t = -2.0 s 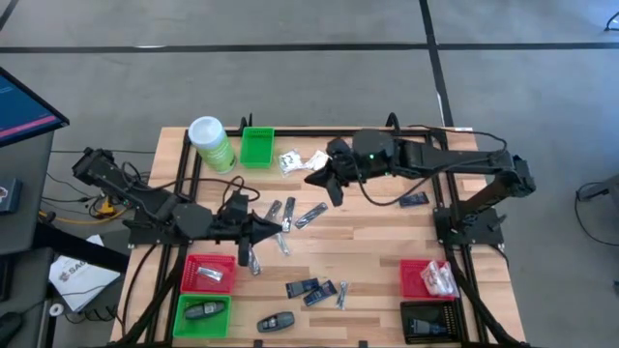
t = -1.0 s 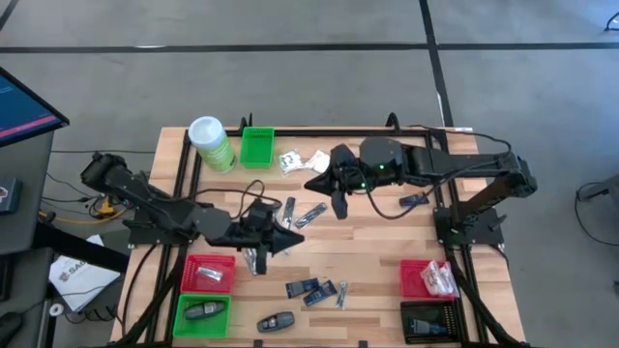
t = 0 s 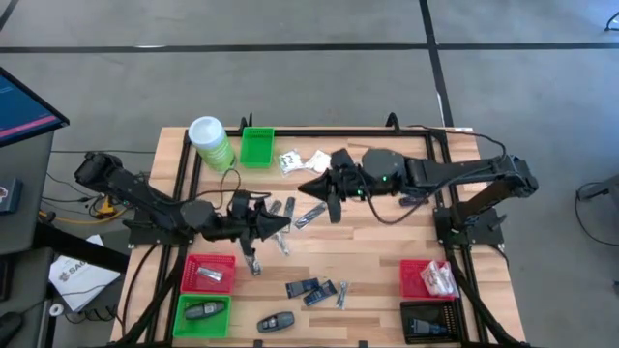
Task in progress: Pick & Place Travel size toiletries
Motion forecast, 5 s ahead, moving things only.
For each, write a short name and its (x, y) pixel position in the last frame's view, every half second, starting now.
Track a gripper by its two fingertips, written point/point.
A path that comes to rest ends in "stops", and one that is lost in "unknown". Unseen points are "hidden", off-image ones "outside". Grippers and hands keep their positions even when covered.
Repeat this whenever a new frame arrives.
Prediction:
dark comb in clear wrapper: (310, 216) (310, 216) (310, 216) (310, 216) (310, 216) (310, 216) (310, 216) (311, 216) (311, 219) (311, 228) (311, 230)
robot's left gripper: (290, 221)/(290, 221) (279, 212)/(279, 212) (286, 207)/(286, 207) (298, 210)/(298, 210) (302, 214)/(302, 214) (294, 212)/(294, 212) (300, 223)/(300, 223) (301, 216)/(301, 216) (300, 224)/(300, 224) (298, 235)/(298, 235) (301, 231)/(301, 231)
robot's right gripper: (299, 189)/(299, 189) (301, 175)/(301, 175) (312, 166)/(312, 166) (324, 173)/(324, 173) (333, 177)/(333, 177) (331, 190)/(331, 190) (326, 201)/(326, 201) (325, 203)/(325, 203) (321, 202)/(321, 202) (324, 205)/(324, 205) (316, 221)/(316, 221)

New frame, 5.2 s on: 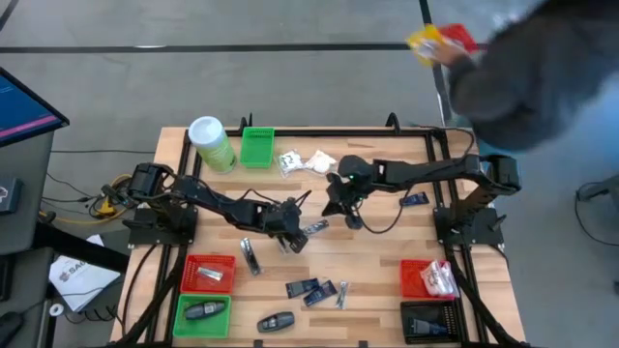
dark comb in clear wrapper: (311, 230) (311, 230) (312, 230) (315, 234) (311, 229) (310, 230) (311, 234) (312, 237) (311, 239) (305, 241) (305, 241)
robot's left gripper: (301, 230)/(301, 230) (294, 233)/(294, 233) (296, 232)/(296, 232) (296, 242)/(296, 242) (298, 231)/(298, 231) (297, 230)/(297, 230) (296, 240)/(296, 240) (296, 242)/(296, 242) (293, 243)/(293, 243) (290, 236)/(290, 236) (301, 245)/(301, 245)
robot's right gripper: (322, 216)/(322, 216) (328, 225)/(328, 224) (328, 228)/(324, 218) (329, 229)/(323, 217) (327, 237)/(320, 225) (324, 232)/(317, 219) (324, 233)/(317, 219) (326, 233)/(319, 221) stops

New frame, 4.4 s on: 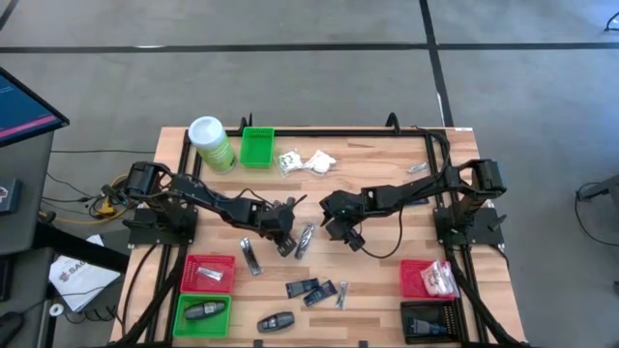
robot's left gripper: (289, 235)/(289, 235) (301, 244)/(301, 244) (297, 252)/(297, 252) (297, 253)/(297, 253) (301, 257)/(301, 257) (292, 260)/(292, 260) (293, 257)/(293, 257) (296, 248)/(296, 248) (302, 245)/(302, 245) (310, 246)/(310, 246) (303, 251)/(303, 251)

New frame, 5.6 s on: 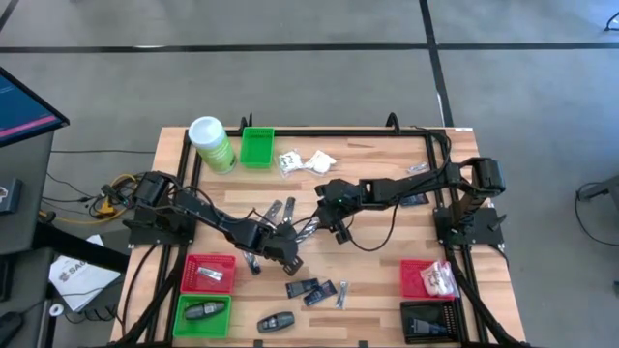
robot's left gripper: (291, 253)/(291, 253) (287, 249)/(287, 249) (286, 235)/(286, 235) (290, 224)/(290, 224) (298, 232)/(298, 232) (296, 234)/(296, 234) (296, 234)/(296, 234) (297, 231)/(297, 231) (295, 233)/(295, 233) stops
robot's right gripper: (315, 228)/(311, 218) (314, 226)/(311, 218) (314, 226)/(311, 218) (317, 221)/(316, 214) (319, 202)/(319, 202) (325, 211)/(325, 209) (326, 215)/(325, 204) (317, 220)/(316, 208) (320, 224)/(319, 212) (319, 223)/(319, 212) (321, 216)/(322, 206)

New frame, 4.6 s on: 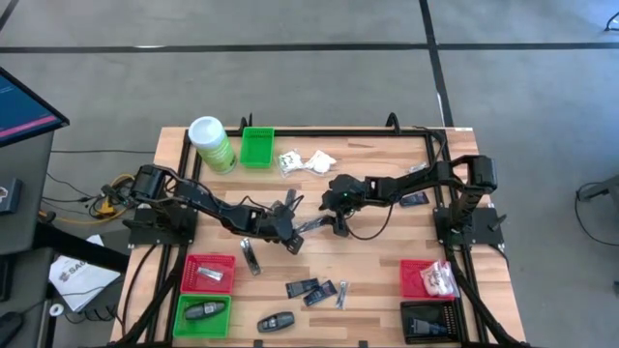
robot's right gripper: (319, 222)/(319, 210) (322, 215)/(323, 205) (322, 219)/(324, 210) (321, 225)/(321, 217) (325, 232)/(325, 224) (326, 239)/(327, 232) (324, 243)/(324, 236) (323, 245)/(323, 239) (317, 243)/(318, 238) stops

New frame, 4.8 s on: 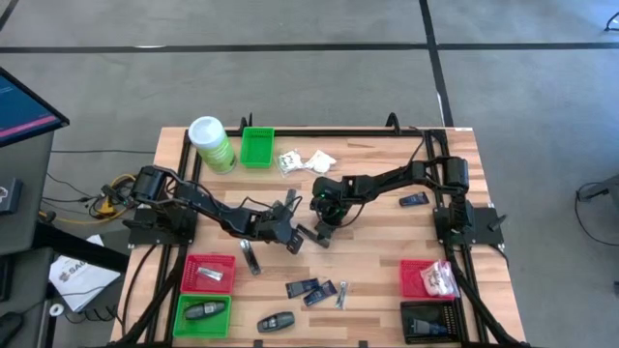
dark comb in clear wrapper: (312, 236) (308, 210) (303, 184) (298, 159) (289, 141) (285, 137) (283, 145) stops
robot's left gripper: (295, 231)/(295, 231) (301, 230)/(301, 230) (296, 206)/(296, 206) (286, 195)/(287, 195) (265, 172)/(265, 172) (264, 156)/(261, 159) (280, 147)/(276, 150) (283, 145)/(280, 147) (281, 146)/(281, 146) (282, 148)/(282, 148) (278, 149)/(278, 149)
robot's right gripper: (318, 240)/(318, 240) (319, 232)/(319, 232) (313, 208)/(313, 208) (302, 166)/(302, 166) (291, 153)/(291, 153) (287, 150)/(287, 150) (287, 153)/(287, 153) (288, 157)/(288, 157) (288, 156)/(288, 156) (287, 155)/(288, 154) (309, 147)/(312, 147)

